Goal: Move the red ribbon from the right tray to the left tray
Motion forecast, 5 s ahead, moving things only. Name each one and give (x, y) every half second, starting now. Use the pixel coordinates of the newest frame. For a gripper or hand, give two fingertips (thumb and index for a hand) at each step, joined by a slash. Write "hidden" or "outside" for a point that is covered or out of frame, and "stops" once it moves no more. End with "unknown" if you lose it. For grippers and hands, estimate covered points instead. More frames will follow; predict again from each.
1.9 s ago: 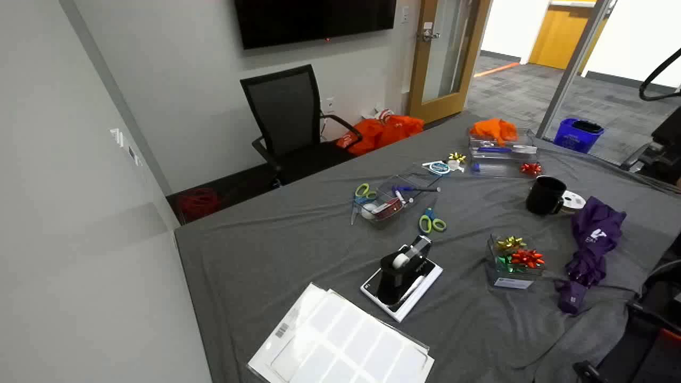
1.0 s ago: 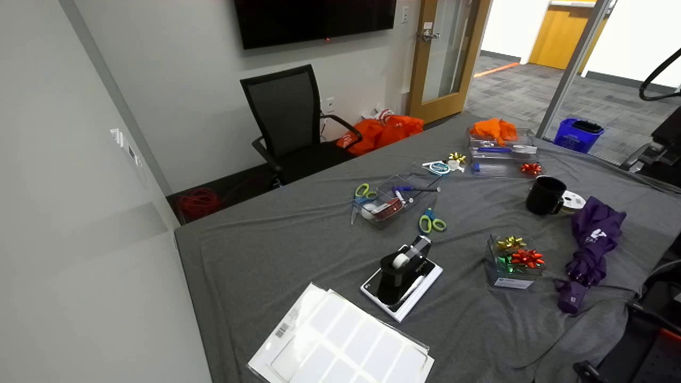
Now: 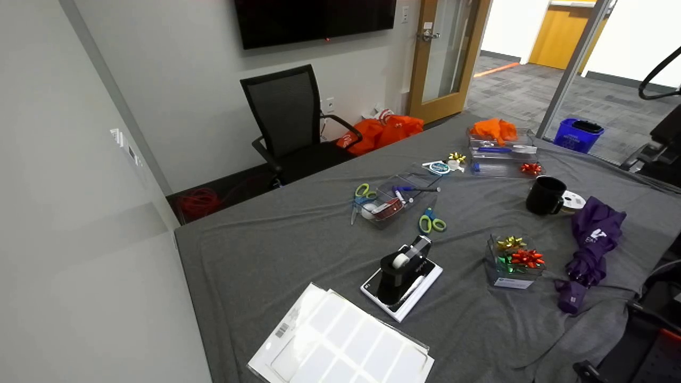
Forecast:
gripper: (663, 159)/(644, 159) (638, 130)/(614, 129) (589, 114)/(562, 115) (589, 112)/(563, 113) (582, 106)/(555, 101) (572, 101)/(544, 93) (568, 121)/(539, 117) (562, 122)/(535, 120) (554, 137)/(527, 134) (542, 155)/(517, 152) (543, 158)/(517, 155)

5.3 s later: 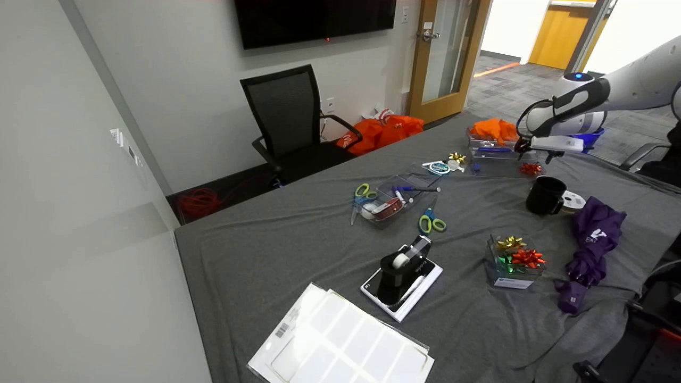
red ribbon bow: (531, 169) (530, 169) (529, 169) (530, 169) (529, 167) (521, 162) (521, 163) (522, 158) (523, 160) (530, 163) (535, 164)
human hand: outside outside outside outside outside outside outside (624, 97)/(613, 102) (655, 85)/(642, 91) (668, 74)/(658, 79) outside
gripper: (547, 162)/(521, 159) (544, 163)/(518, 161) (536, 164)/(521, 163) (533, 165)/(530, 165) (530, 164)/(530, 164) (519, 157)/(519, 157) (521, 161)/(521, 161) (522, 154)/(522, 154) (523, 158)/(523, 158) (528, 159)/(528, 159) (533, 163)/(532, 163)

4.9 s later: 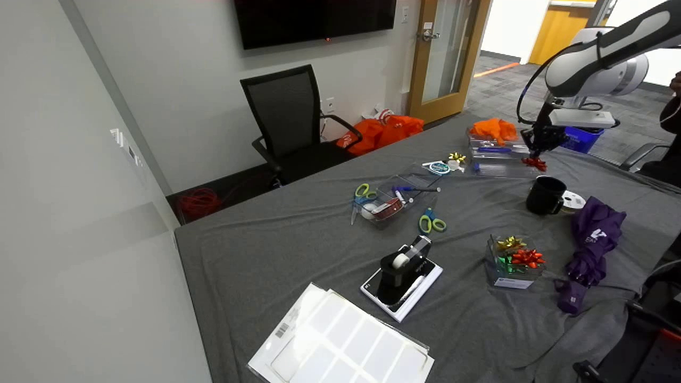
red ribbon bow: (534, 163) (537, 176) (539, 188) (530, 203) (517, 224) (517, 244) (517, 249) (516, 246) (516, 242) stops
gripper: (533, 160)/(532, 160) (534, 181)/(534, 181) (537, 183)/(537, 183) (526, 198)/(526, 198) (513, 219)/(512, 219) (515, 244)/(515, 244) (512, 246)/(512, 246) (513, 240)/(513, 240) (516, 243)/(513, 242) (526, 245)/(510, 242) (538, 234)/(519, 231)

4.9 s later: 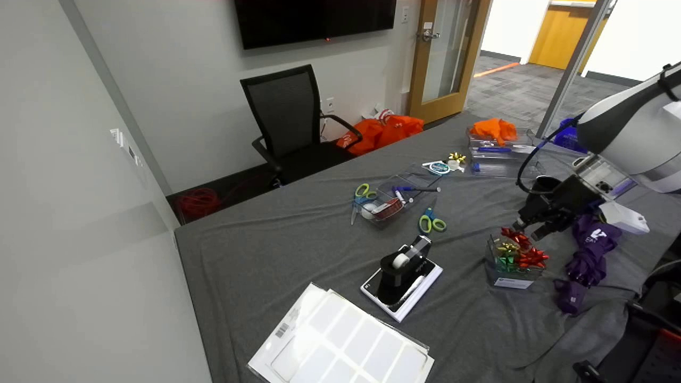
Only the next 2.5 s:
red ribbon bow: (515, 236) (523, 240) (530, 244) (520, 239) (506, 244) (504, 246)
gripper: (535, 237)/(515, 233) (549, 234)/(529, 234) (550, 243)/(527, 246) (537, 233)/(513, 234) (525, 220)/(500, 220) (530, 217)/(505, 220)

